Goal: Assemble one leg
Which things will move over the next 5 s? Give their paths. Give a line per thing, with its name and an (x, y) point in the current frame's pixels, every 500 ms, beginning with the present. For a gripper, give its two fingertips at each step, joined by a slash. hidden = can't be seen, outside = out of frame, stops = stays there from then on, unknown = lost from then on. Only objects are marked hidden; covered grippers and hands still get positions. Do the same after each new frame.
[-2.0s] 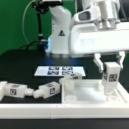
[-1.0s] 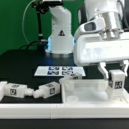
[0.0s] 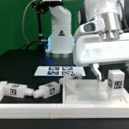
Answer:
gripper: (104, 80)/(126, 78) (106, 80)/(128, 75) (108, 81)/outside (111, 80)/(123, 78) (108, 81)/(119, 79) (113, 79)/(123, 80) (109, 79)/outside (108, 80)/outside (112, 81)/(127, 77) (113, 80)/(124, 79) (113, 80)/(123, 81)

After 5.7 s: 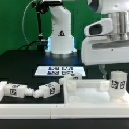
gripper: (110, 79)/outside (110, 82)/outside (113, 81)/(126, 78) (113, 80)/(124, 80) (113, 80)/(123, 81) (111, 80)/outside (107, 81)/outside (109, 83)/(128, 79) (113, 81)/(124, 80) (114, 80)/(124, 81) (114, 80)/(123, 82)

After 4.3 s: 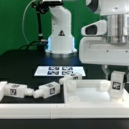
gripper: (112, 81)/(124, 81) (114, 80)/(122, 82) (110, 80)/outside (109, 81)/outside (109, 82)/outside (112, 81)/(124, 81) (114, 80)/(123, 83) (113, 80)/(125, 83) (107, 80)/outside (109, 83)/outside (113, 83)/(124, 82)

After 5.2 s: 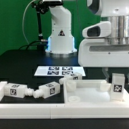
gripper: (112, 82)/(124, 83) (115, 80)/(123, 83) (114, 80)/(124, 84) (107, 82)/outside (105, 85)/outside (111, 85)/(124, 84) (112, 84)/(123, 85) (115, 83)/(121, 86) (111, 82)/(124, 88) (104, 83)/(128, 85) (108, 86)/outside

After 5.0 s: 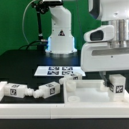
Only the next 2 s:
white table leg with tags: (117, 90) (117, 90) (105, 89) (111, 89) (114, 89)
white square tabletop: (94, 94) (95, 93) (84, 89) (90, 92) (92, 93)
gripper: (108, 86)/outside (112, 86)/(123, 86) (100, 84)/(110, 86) (106, 84)/(117, 86) (106, 84)/(120, 86)

